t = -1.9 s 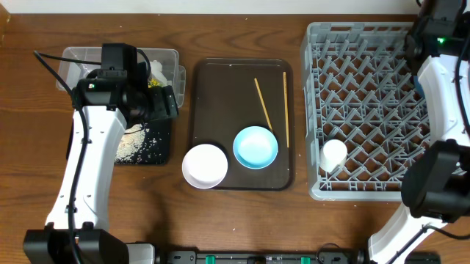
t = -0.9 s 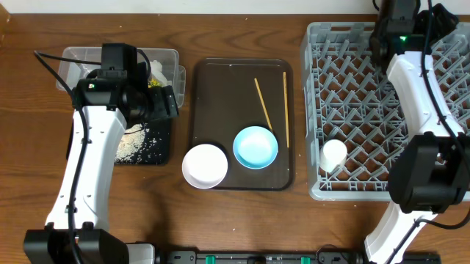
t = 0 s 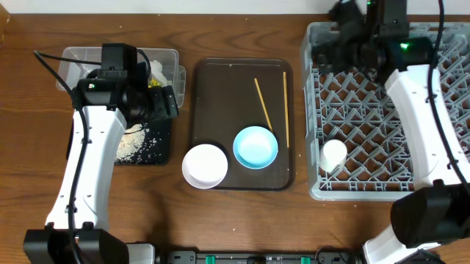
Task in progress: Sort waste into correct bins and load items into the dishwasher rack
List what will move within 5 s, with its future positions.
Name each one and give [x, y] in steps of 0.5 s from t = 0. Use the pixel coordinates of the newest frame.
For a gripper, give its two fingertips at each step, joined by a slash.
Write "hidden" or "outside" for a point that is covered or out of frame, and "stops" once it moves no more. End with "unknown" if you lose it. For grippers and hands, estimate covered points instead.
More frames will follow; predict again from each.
light blue bowl: [256, 147] [256, 147] [257, 141] [258, 135] [300, 83] [361, 26] [367, 28] [349, 42] [335, 57] [329, 66] [326, 70]
robot's right gripper: [306, 55]/[338, 40] [256, 109]/[270, 102] [264, 134]/[273, 130] [273, 141]/[273, 141] [327, 68]/[327, 68] [395, 9]/[395, 9] [376, 25]/[376, 25] [359, 36]/[359, 36] [320, 54]/[341, 37] [301, 63]/[329, 47] [222, 129]/[239, 121]

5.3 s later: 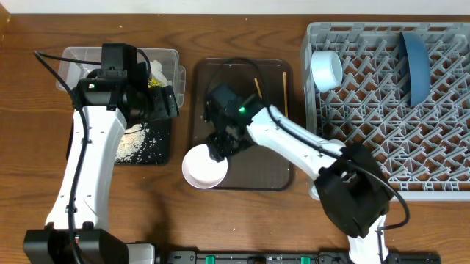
pale pink bowl: [205, 166] [205, 165] [249, 134] [330, 85] [369, 92] [358, 98] [340, 110] [332, 115] [332, 117] [331, 118] hidden
robot's right gripper: [213, 157]/[228, 150] [223, 156]/[227, 155] [247, 147]/[247, 147] [384, 87]/[384, 87] [376, 88]/[376, 88] [362, 92]/[362, 92] [338, 111]/[356, 100] [330, 100]/[356, 88] [309, 93]/[341, 88] [265, 88]/[290, 83] [260, 101]/[278, 97]

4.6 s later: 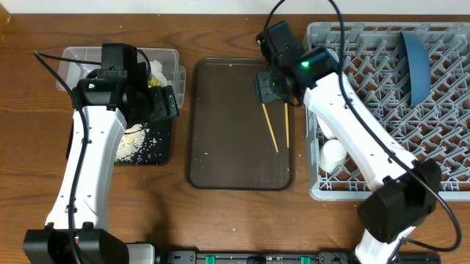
wooden chopstick: [267, 115] [267, 115] [267, 115] [268, 117] [297, 70] [343, 89] [367, 103] [358, 109] [362, 115] stops
robot's right gripper: [262, 90]/[286, 85] [260, 104]/[277, 100] [264, 118]/[273, 116] [271, 123]/[271, 123] [314, 83]/[314, 83] [372, 89]/[372, 89] [365, 99]/[379, 98] [323, 59]/[342, 56] [267, 87]/[285, 84] [271, 97]/[289, 93] [273, 104]/[289, 101]

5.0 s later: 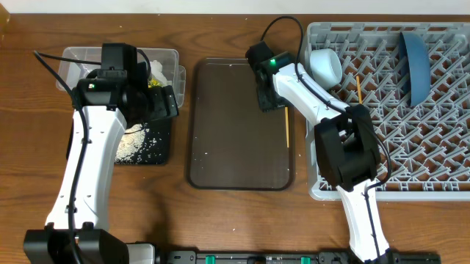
wooden chopstick: [286, 110] [285, 111] [275, 105] [288, 94] [369, 74] [360, 101] [361, 110] [362, 119] stops
robot's right gripper: [273, 104]/[289, 101] [273, 105]/[286, 103] [272, 108]/[272, 108] [282, 73]/[282, 73] [371, 63]/[371, 63] [358, 88]/[368, 87] [360, 75]/[376, 75] [374, 65]/[425, 75] [400, 72]/[460, 80] [368, 85]/[419, 84] [341, 143]/[382, 139]

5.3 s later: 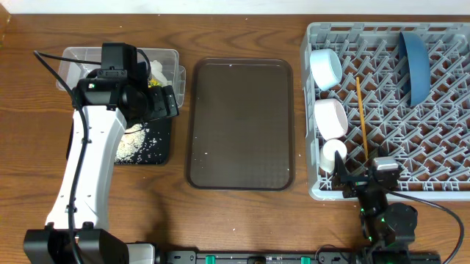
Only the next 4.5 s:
robot's left gripper: [141, 116]/[174, 106] [141, 115]/[174, 106] [141, 115]/[174, 106] [130, 90]/[166, 85] [136, 135]/[171, 137] [139, 149]/[174, 151] stops

